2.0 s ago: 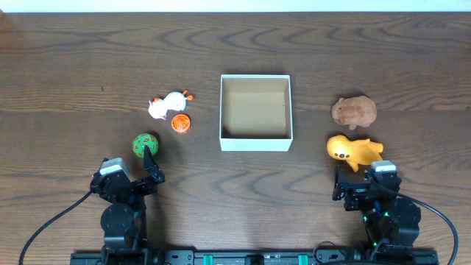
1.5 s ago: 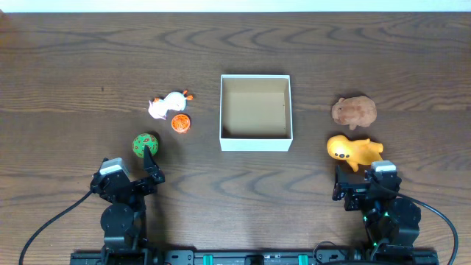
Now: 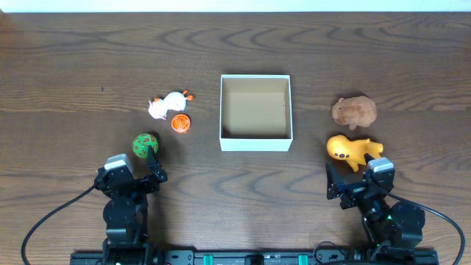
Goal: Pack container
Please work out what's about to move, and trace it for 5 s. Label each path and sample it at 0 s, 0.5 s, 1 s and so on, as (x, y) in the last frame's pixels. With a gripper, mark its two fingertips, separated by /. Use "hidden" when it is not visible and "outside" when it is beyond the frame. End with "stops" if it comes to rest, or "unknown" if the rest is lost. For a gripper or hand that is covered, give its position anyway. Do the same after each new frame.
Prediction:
brown plush animal: (354, 112) (354, 112) (354, 112) (353, 112) (352, 113) (350, 114) (331, 96) (272, 78) (248, 95) (248, 97) (250, 100)
robot's left gripper: (113, 157)/(150, 147) (106, 135)/(145, 124) (102, 117)/(144, 108) (107, 124)/(148, 116) stops
robot's right gripper: (328, 163)/(363, 155) (331, 154)/(367, 148) (354, 105)/(396, 104) (358, 95)/(395, 98) (341, 108)/(373, 110) (352, 109)/(360, 110) (331, 85)/(340, 85) (271, 64)/(280, 64) (248, 91)/(255, 92) (234, 92)/(260, 94) (233, 93)/(263, 92)

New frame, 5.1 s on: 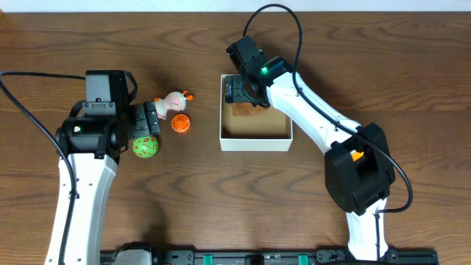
yellow rubber animal toy: (355, 152) (355, 152) (355, 152) (355, 152) (355, 152) (355, 152) (355, 152) (353, 147) (348, 127) (293, 85) (269, 112)
robot's right gripper: (232, 92)/(262, 93) (236, 87)/(261, 87) (256, 78)/(269, 78) (332, 78)/(354, 81) (334, 126)/(368, 128) (326, 148)/(359, 151) (332, 147)/(358, 154) (346, 153)/(346, 153) (334, 120)/(334, 120) (287, 92)/(287, 91) (267, 115)/(268, 115)

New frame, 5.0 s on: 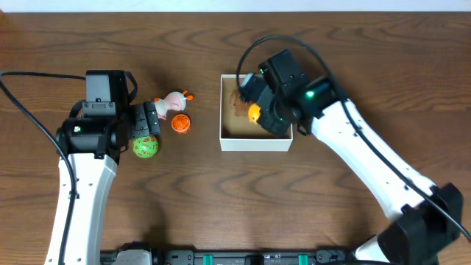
yellow rubber animal toy: (269, 112) (272, 114) (275, 116) (277, 117) stops
white cardboard box: (256, 113) (259, 114) (262, 115) (265, 115) stops
robot's left gripper: (107, 124)/(148, 116) (107, 124)/(148, 116) (107, 124)/(148, 116) (107, 124)/(148, 116) (107, 124)/(148, 116) (107, 124)/(148, 116) (122, 119)/(161, 109) (138, 119)/(173, 111) (133, 101)/(168, 97) (136, 102)/(169, 104) (156, 108)/(173, 110)
robot's right gripper: (267, 115)/(268, 115) (277, 131)/(277, 131) (283, 130)/(283, 124) (288, 135)/(284, 112) (282, 116)/(282, 79) (287, 112)/(311, 83) (324, 97)/(359, 100) (326, 96)/(360, 103) (326, 97)/(360, 103) (324, 107)/(358, 114) (323, 112)/(357, 119)

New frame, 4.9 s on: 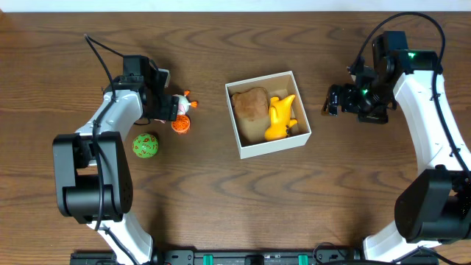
white and pink duck toy: (174, 107) (172, 104) (203, 104) (254, 117) (263, 124) (260, 131) (253, 132) stops
robot's left gripper: (151, 107)/(176, 110) (157, 102)/(168, 103) (184, 100)/(189, 101) (249, 115)/(252, 117) (248, 126)/(254, 128) (239, 116)/(261, 124) (233, 115)/(253, 122) (157, 126)/(183, 125) (131, 139)/(158, 133) (132, 148)/(158, 142) (137, 153)/(151, 150)

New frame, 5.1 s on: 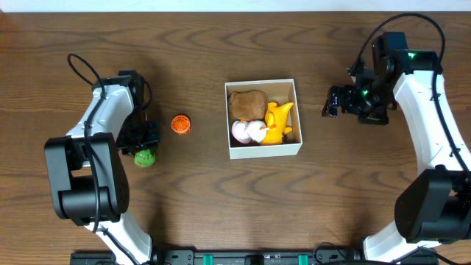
green patterned ball: (145, 155) (157, 105) (249, 90) hidden hidden (280, 94) (280, 94) hidden hidden hidden hidden
robot's left gripper: (137, 156)/(151, 154) (156, 101)/(170, 99) (259, 89)/(271, 95) (271, 87)/(282, 91) (264, 86)/(288, 97) (267, 80)/(283, 87) (274, 89)/(280, 92) (283, 94)/(287, 96) (280, 100)/(284, 103) (275, 93)/(286, 101) (234, 99)/(253, 111)

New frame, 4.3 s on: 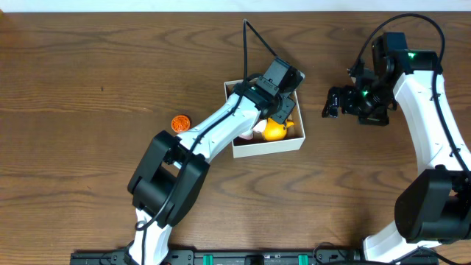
robot's left gripper: (278, 101)/(284, 105) (263, 88)/(281, 101) (178, 97)/(204, 101) (167, 119)/(193, 119) (169, 124)/(195, 123) (169, 125)/(194, 125) (171, 127)/(192, 127) (173, 129)/(190, 128) (169, 125)/(186, 125) (211, 106)/(229, 110) (267, 106)/(283, 114)
robot's right gripper: (324, 115)/(358, 122) (324, 115)/(358, 122) (324, 115)/(357, 122) (324, 116)/(357, 122) (324, 116)/(357, 123) (324, 116)/(357, 123) (324, 116)/(357, 123) (324, 116)/(357, 123) (324, 115)/(357, 122) (324, 108)/(357, 116) (343, 100)/(375, 115)

